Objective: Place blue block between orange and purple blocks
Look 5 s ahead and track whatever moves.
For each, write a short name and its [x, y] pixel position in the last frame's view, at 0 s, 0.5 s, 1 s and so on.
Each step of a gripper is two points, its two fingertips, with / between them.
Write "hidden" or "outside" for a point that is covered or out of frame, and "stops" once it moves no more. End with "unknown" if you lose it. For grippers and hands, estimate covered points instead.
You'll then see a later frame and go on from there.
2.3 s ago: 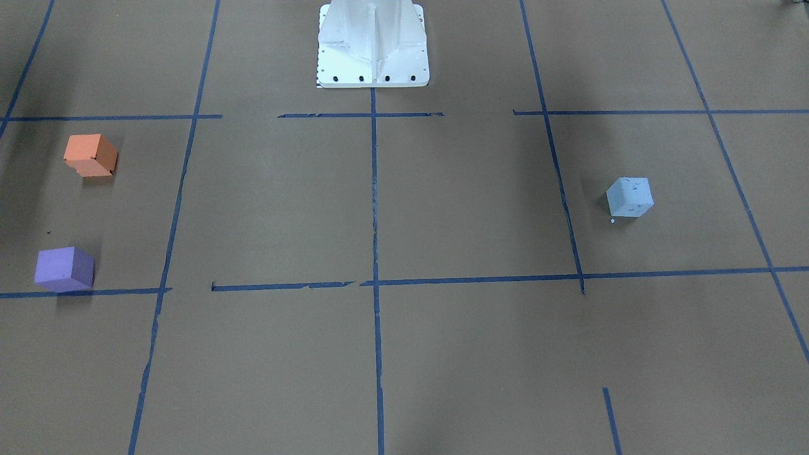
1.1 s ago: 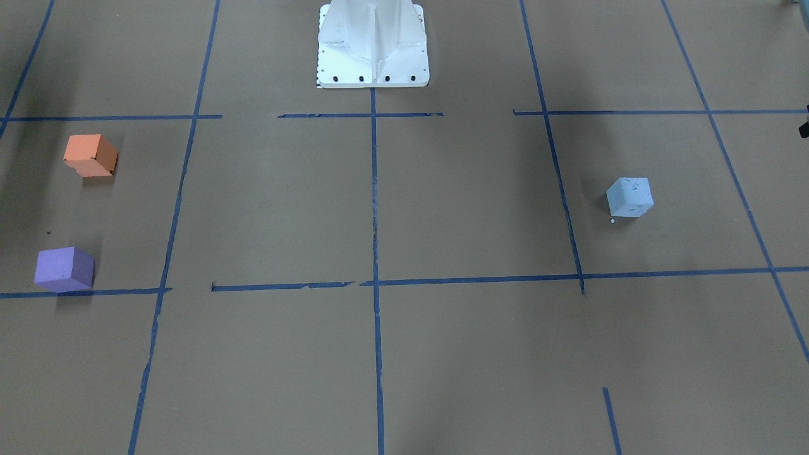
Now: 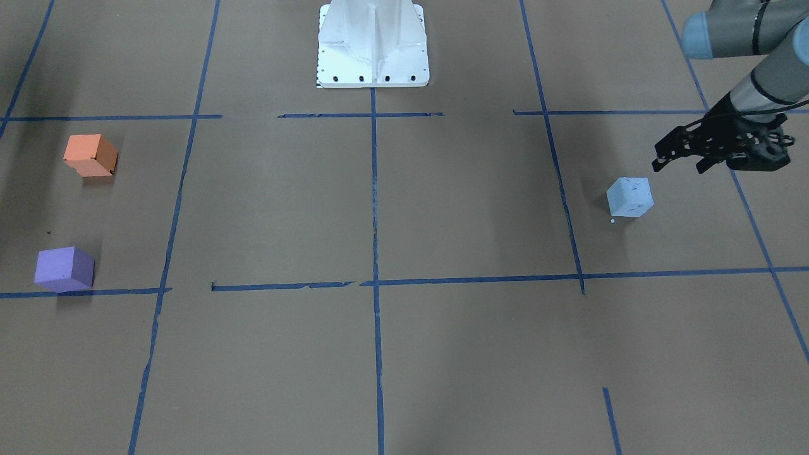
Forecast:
light blue block: [629, 197] [629, 197] [614, 196] [587, 195] [487, 198] [389, 203] [380, 207] [370, 212] stops
robot's left gripper: [698, 170]/[656, 168] [658, 190]/[617, 188] [646, 197]/[606, 196] [605, 196]/[580, 194] [466, 188]/[439, 186] [398, 204]/[371, 203] [386, 212]/[357, 212] [406, 199]/[361, 199] [493, 178]/[447, 174] [547, 173]/[500, 167] [550, 172]/[503, 167]
robot's right gripper: outside outside outside outside outside outside outside [4, 164]/outside [205, 170]/[157, 175] [359, 183]/[312, 187] [391, 210]/[345, 211]

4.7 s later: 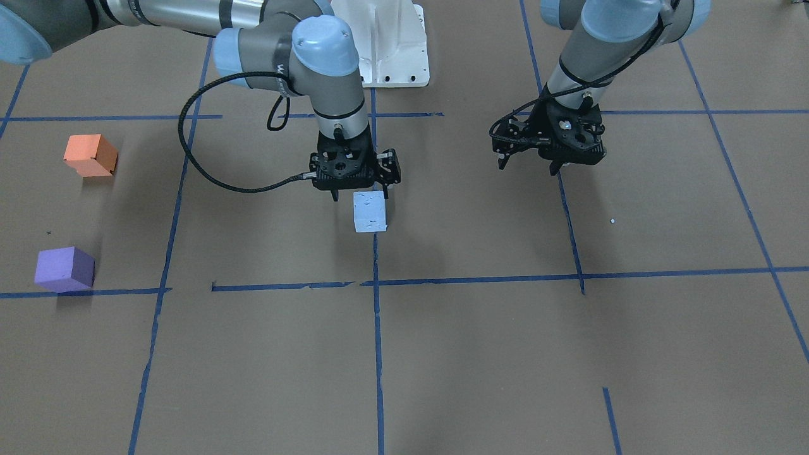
light blue block: [369, 212] [369, 212] [361, 211] [333, 209] [213, 202] [93, 196] [77, 204] [78, 216] stops
robot's left gripper: [549, 172]/[502, 167] [550, 172]/[503, 166] [553, 168]/[507, 162] [556, 165]/[509, 160] [563, 160]/[516, 155] [564, 158]/[517, 153] [564, 158]/[517, 153] [563, 156]/[517, 151] [577, 158]/[530, 153] [677, 160]/[626, 153] outside/[762, 132]
robot's right gripper: [383, 198]/[337, 201] [389, 213]/[344, 214] [389, 220]/[350, 221] [344, 215]/[316, 216] [160, 205]/[130, 207] [94, 201]/[62, 201] [91, 221]/[61, 220] [94, 225]/[61, 224] [87, 206]/[39, 206] outside outside

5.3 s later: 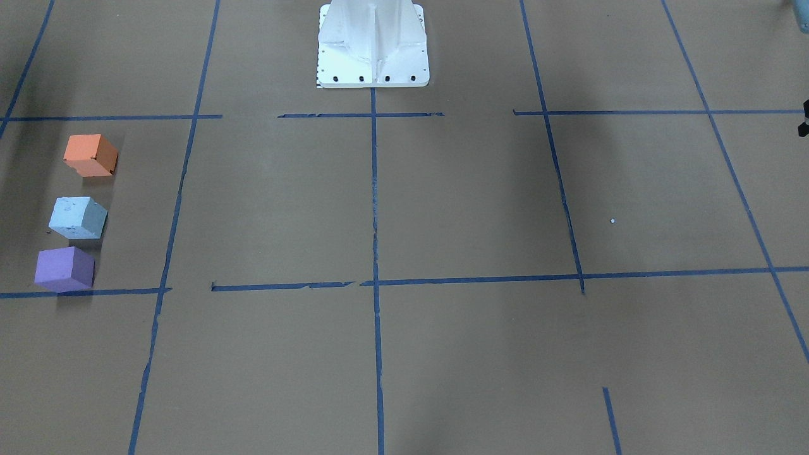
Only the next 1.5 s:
robot's left gripper: outside/[803, 133] outside stops

